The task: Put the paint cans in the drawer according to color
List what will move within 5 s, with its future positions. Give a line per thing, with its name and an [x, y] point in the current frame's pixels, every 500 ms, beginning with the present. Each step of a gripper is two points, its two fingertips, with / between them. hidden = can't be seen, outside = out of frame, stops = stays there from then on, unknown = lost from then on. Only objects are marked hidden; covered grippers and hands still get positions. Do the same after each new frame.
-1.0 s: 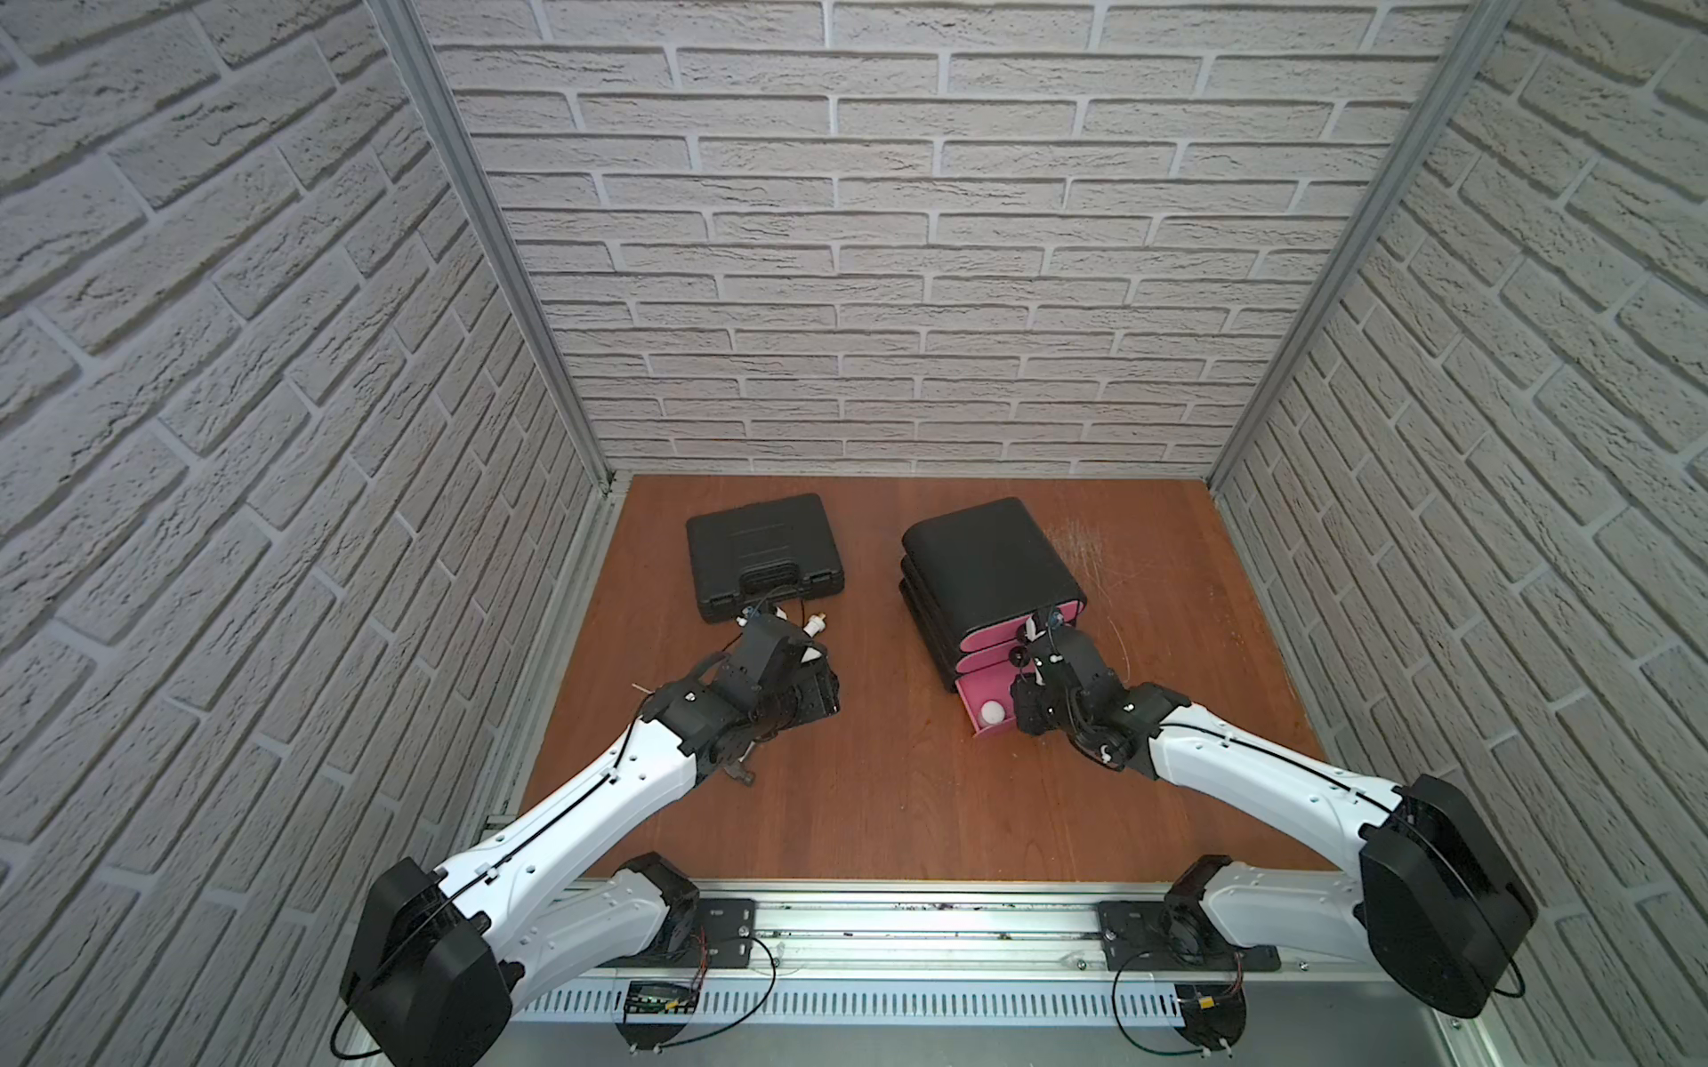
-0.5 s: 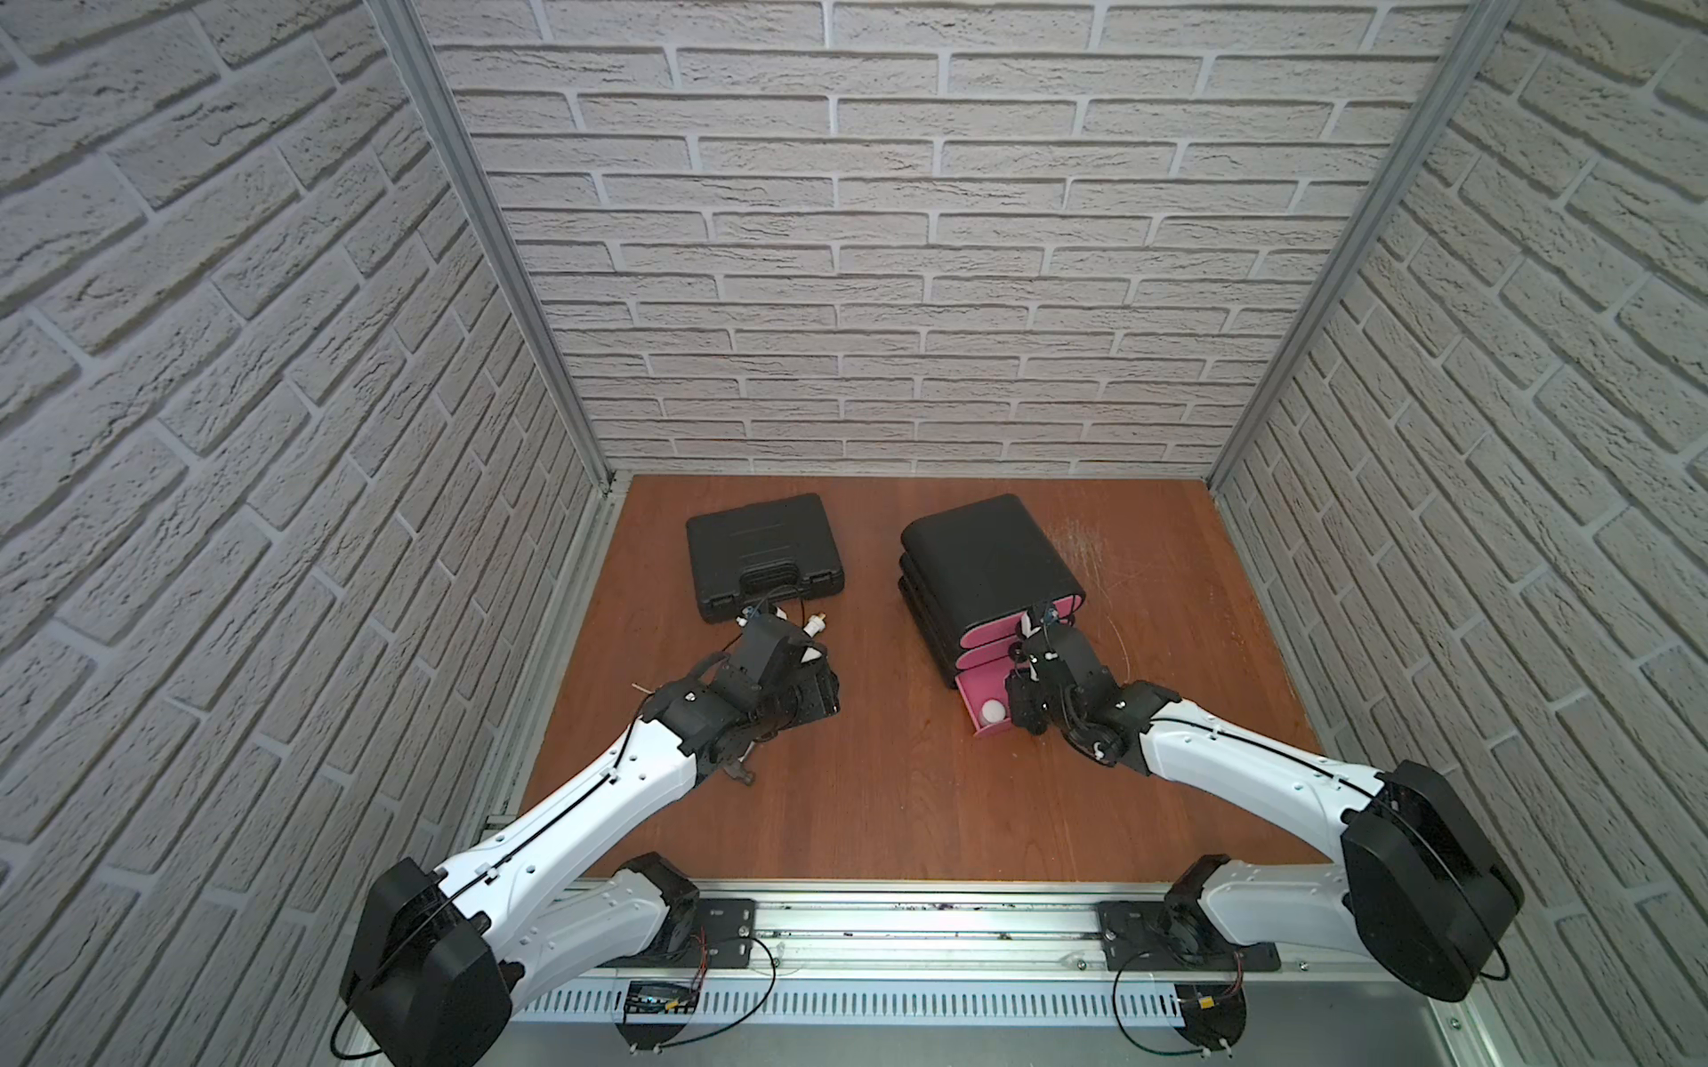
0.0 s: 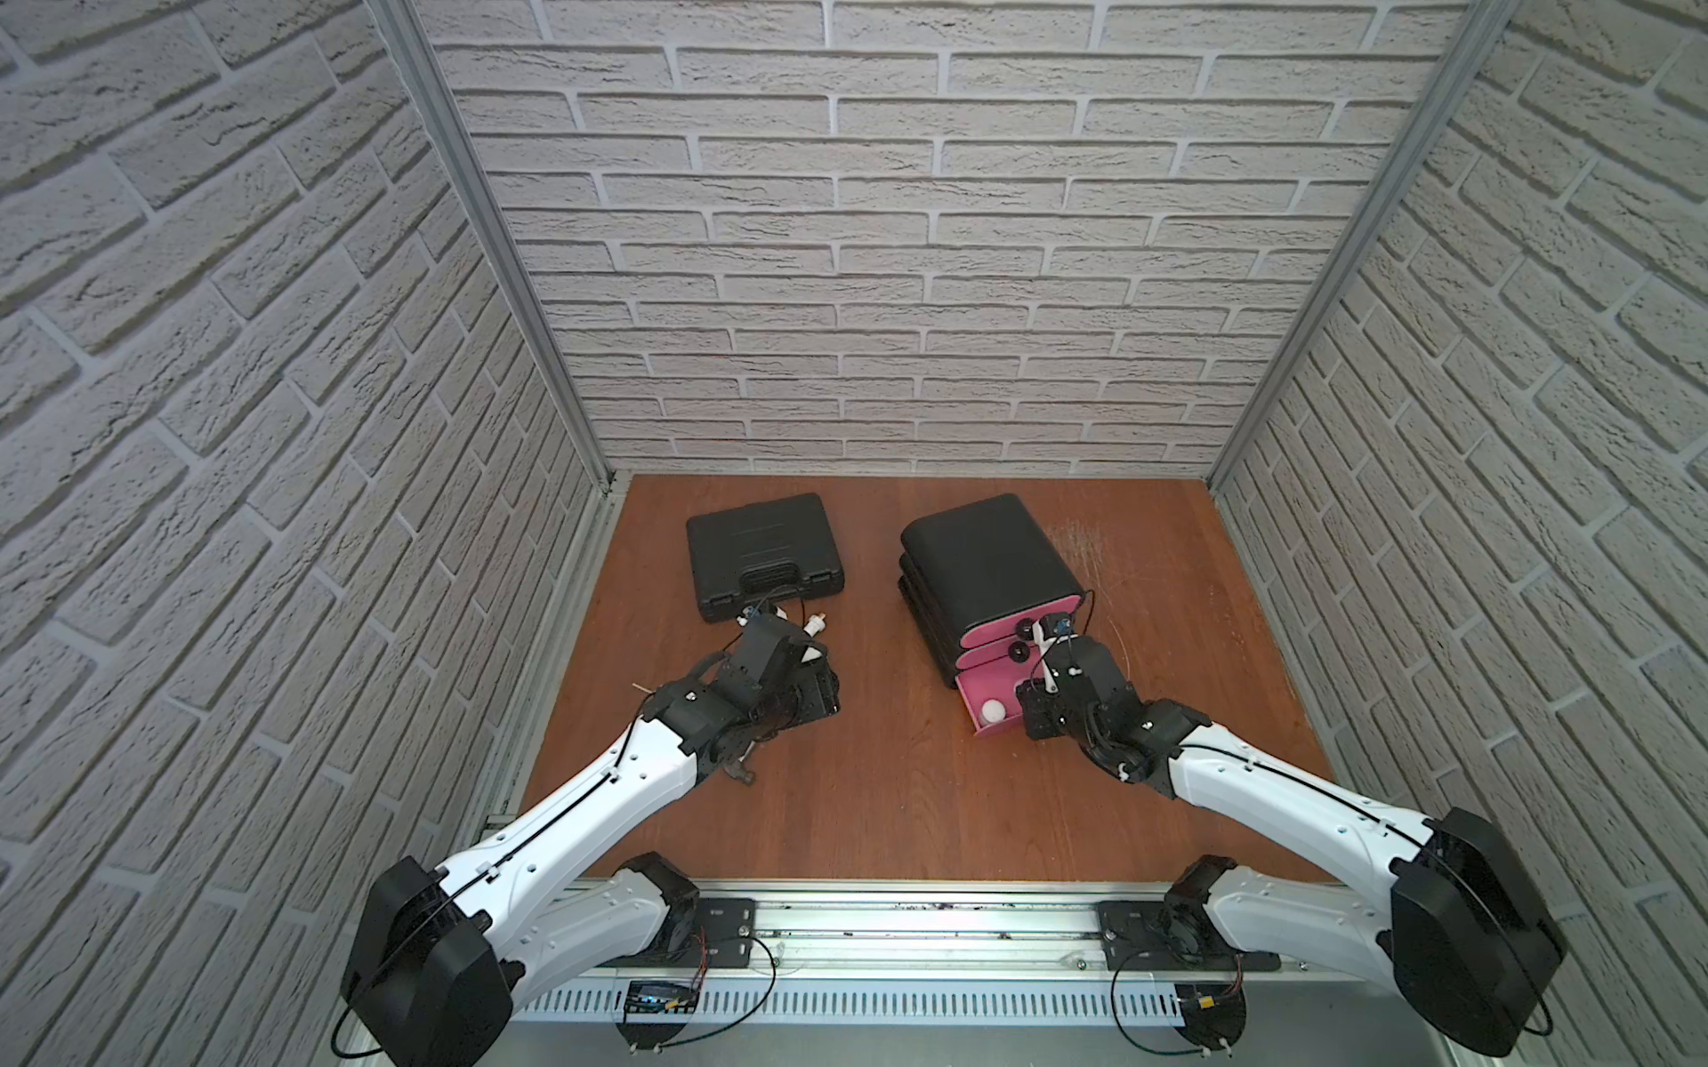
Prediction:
pink drawer with black knob: [1017, 688] [1020, 688] [1020, 688] [1020, 688] [1020, 688] [1020, 688] [1020, 688] [1017, 683] [1011, 672] [1007, 661] [1002, 655]
robot's left gripper: [791, 696]/[835, 682] [791, 696]/[835, 682] [791, 696]/[835, 682] [797, 686]/[842, 675] [839, 610]/[885, 607] [917, 539]/[956, 541] [964, 553]/[993, 557] stops
robot's right gripper: [1020, 691]/[1041, 688] [1015, 698]/[1037, 695] [1013, 702]/[1044, 697] [1034, 698]/[1062, 695] [1063, 734]/[1090, 740] [1071, 732]/[1093, 747] [1066, 723]/[1083, 739] [1052, 713]/[1068, 728] [1036, 692]/[1050, 707] [1023, 669]/[1035, 685] [1018, 657]/[1028, 675]

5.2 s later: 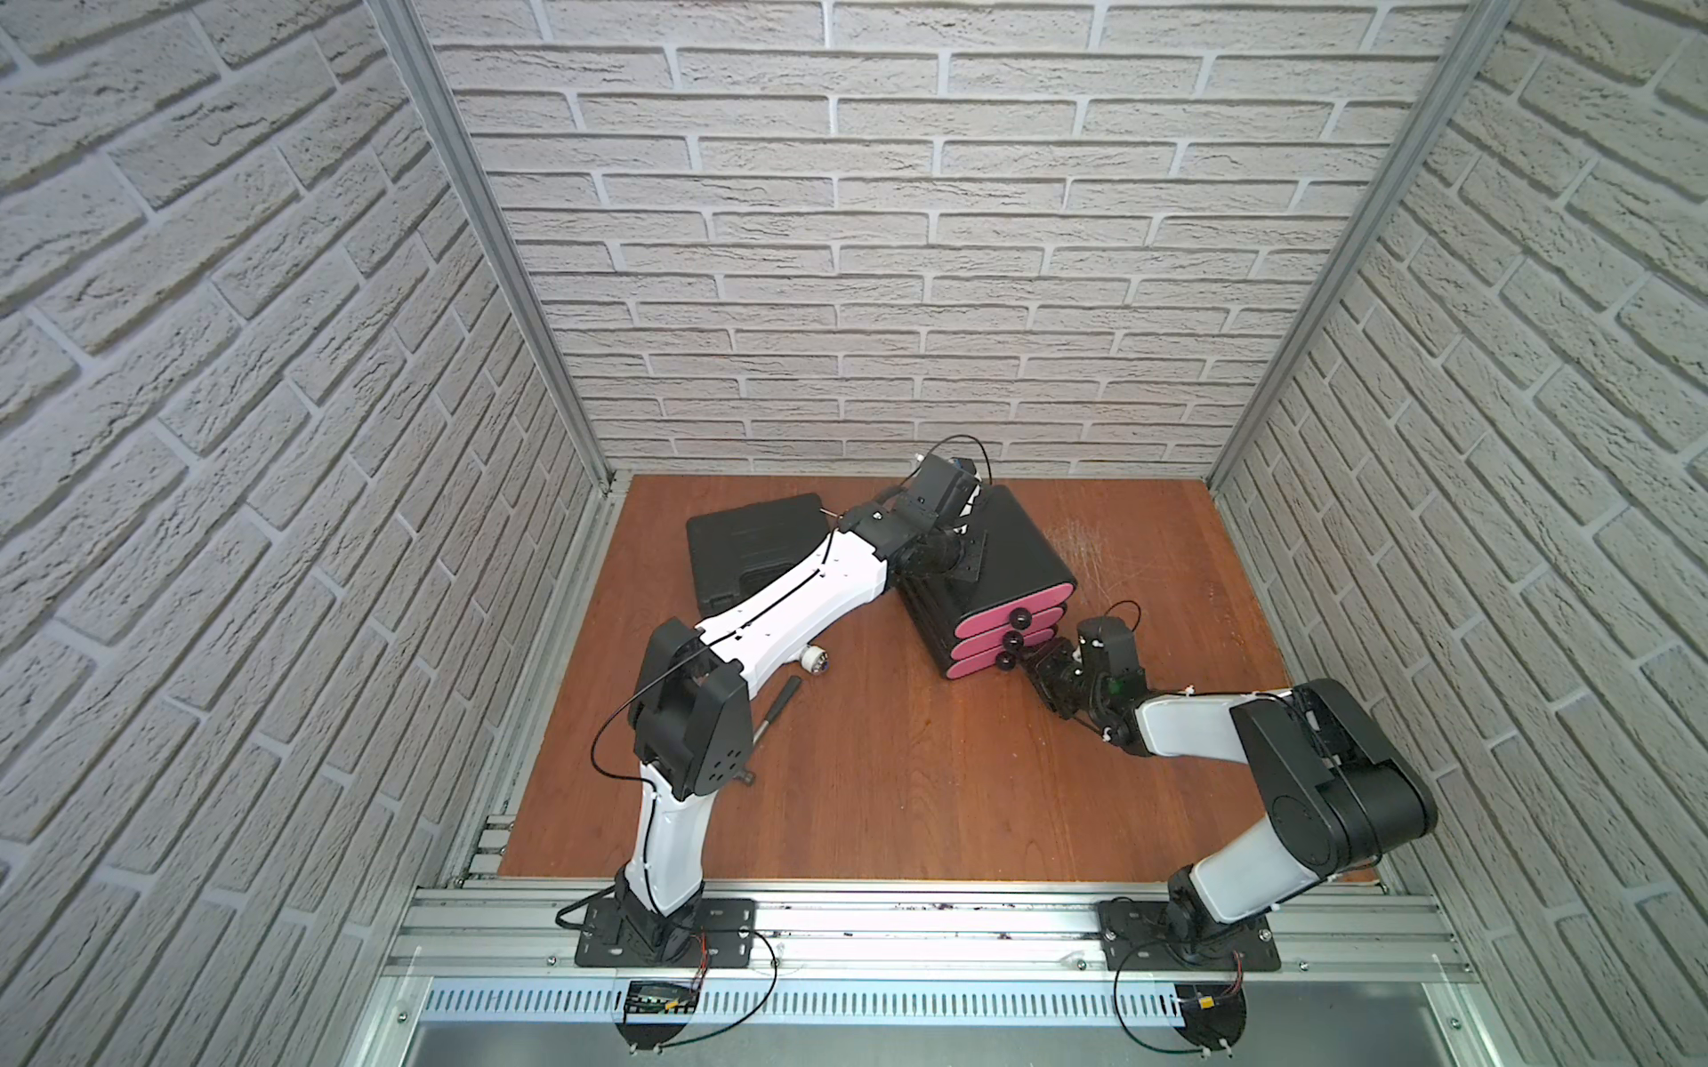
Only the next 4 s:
robot's left gripper: [964, 555]/[989, 560] [956, 555]/[984, 559] [845, 549]/[880, 548] [745, 624]/[779, 612] [713, 639]/[748, 624] [634, 646]/[675, 629] [646, 651]/[704, 647] [669, 621]/[731, 625] [673, 615]/[735, 620]
robot's right gripper: [1015, 653]/[1025, 671] [1059, 658]/[1073, 677] [1099, 618]/[1116, 637] [1059, 603]/[1077, 620] [1039, 620]/[1059, 634] [1111, 612]/[1143, 628] [1141, 619]/[1185, 637] [1118, 620]/[1164, 628] [1094, 619]/[1158, 622]

